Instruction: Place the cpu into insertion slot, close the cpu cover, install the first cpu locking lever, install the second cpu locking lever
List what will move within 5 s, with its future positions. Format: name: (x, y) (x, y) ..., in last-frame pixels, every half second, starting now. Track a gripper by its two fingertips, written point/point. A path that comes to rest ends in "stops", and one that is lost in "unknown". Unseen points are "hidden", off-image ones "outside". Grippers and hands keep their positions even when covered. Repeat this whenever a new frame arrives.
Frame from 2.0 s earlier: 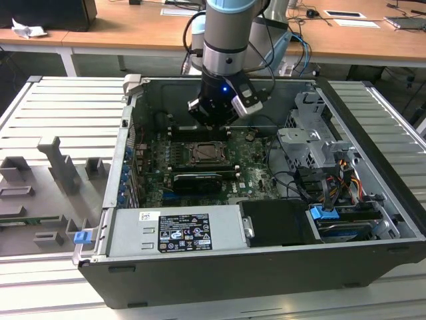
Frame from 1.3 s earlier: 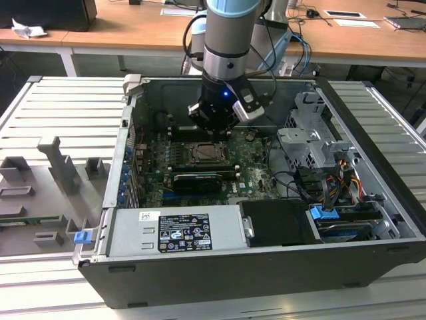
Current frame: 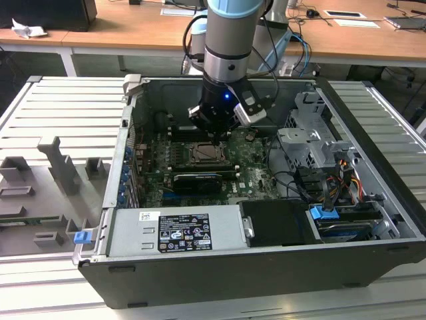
gripper: (215, 146)/(215, 146) (216, 151)/(216, 151) (217, 156)/(216, 156) (213, 158)/(212, 158) (203, 159)/(203, 159) (200, 163)/(199, 163) (197, 164)/(196, 164) (195, 165)/(194, 165) (192, 165)/(192, 165) stops

